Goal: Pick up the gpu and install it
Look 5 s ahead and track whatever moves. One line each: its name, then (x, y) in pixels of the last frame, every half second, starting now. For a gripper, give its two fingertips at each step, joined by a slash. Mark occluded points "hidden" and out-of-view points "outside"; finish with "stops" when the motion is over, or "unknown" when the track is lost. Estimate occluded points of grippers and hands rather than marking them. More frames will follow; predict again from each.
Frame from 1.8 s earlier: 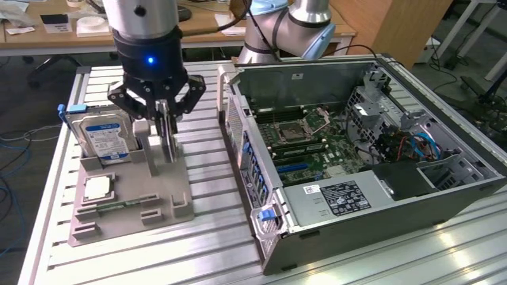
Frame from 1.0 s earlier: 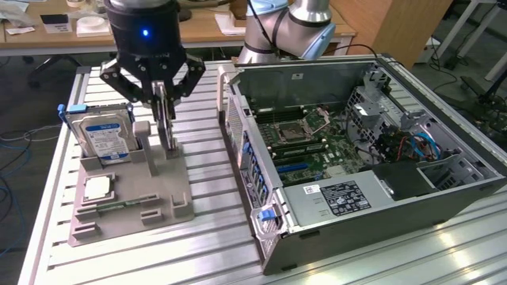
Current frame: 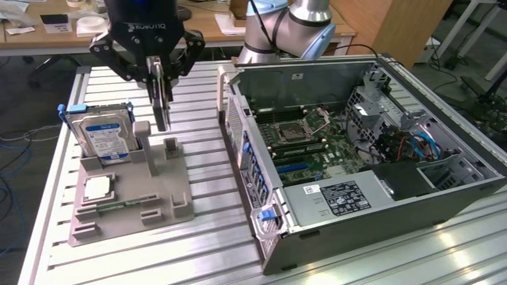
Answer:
graphics card: (160, 95) (160, 94) (165, 94) (175, 92) (185, 91) (194, 90) (205, 89) (214, 88) (223, 87) (231, 86) (241, 85)
gripper: (168, 97)/(155, 98) (168, 96)/(155, 97) (173, 96)/(160, 97) (182, 95)/(170, 96) (191, 94)/(179, 95) (200, 93)/(188, 94) (210, 93)/(198, 94) (218, 92)/(206, 93) (226, 91)/(214, 92) (234, 91)/(222, 92) (242, 90)/(231, 91)

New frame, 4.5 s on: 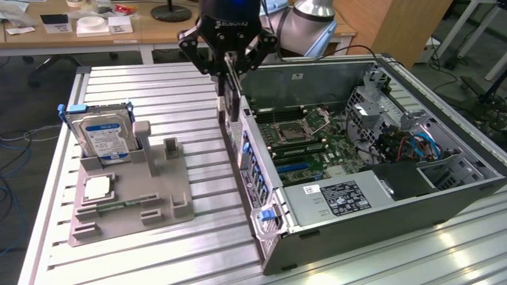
graphics card: (231, 86) (241, 85) (252, 84) (265, 83) (275, 82) (284, 82) (292, 81) (301, 80) (310, 79) (319, 78) (329, 77)
gripper: (234, 91)/(222, 92) (242, 90)/(231, 91) (253, 89)/(241, 90) (265, 88)/(254, 89) (275, 87)/(264, 88) (281, 87)/(271, 87) (290, 86)/(280, 87) (298, 85)/(288, 86) (306, 85)/(297, 85) (315, 84)/(306, 85) (324, 83)/(315, 84)

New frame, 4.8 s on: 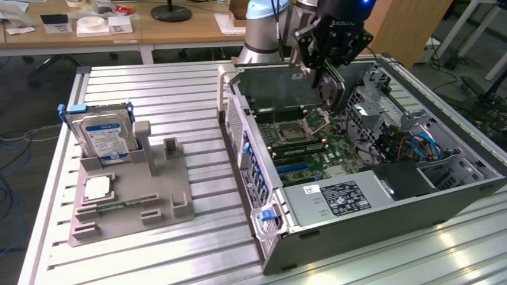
graphics card: (326, 78) (334, 77) (341, 76) stops
gripper: (321, 83)/(311, 84) (329, 83)/(320, 83) (338, 82)/(329, 83) (343, 82)/(334, 82) stops

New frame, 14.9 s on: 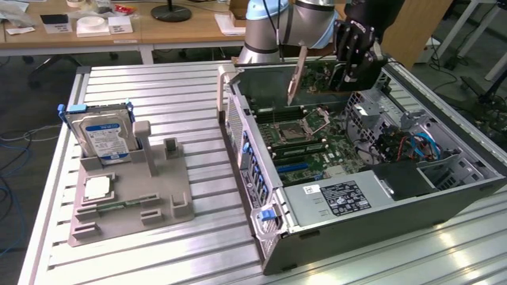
graphics card: (335, 77) (335, 79) (334, 81) (333, 83) (331, 86) (329, 89) (326, 94) (323, 98) (320, 102) (317, 106) (314, 110)
gripper: (338, 83)/(342, 89) (337, 85)/(342, 91) (336, 86)/(341, 93) (336, 88)/(340, 94) (334, 92)/(338, 98) (332, 94)/(336, 100) (328, 98)/(332, 104) (326, 102)/(330, 108) (322, 105)/(326, 112) (321, 110)/(325, 116) (318, 113)/(322, 120)

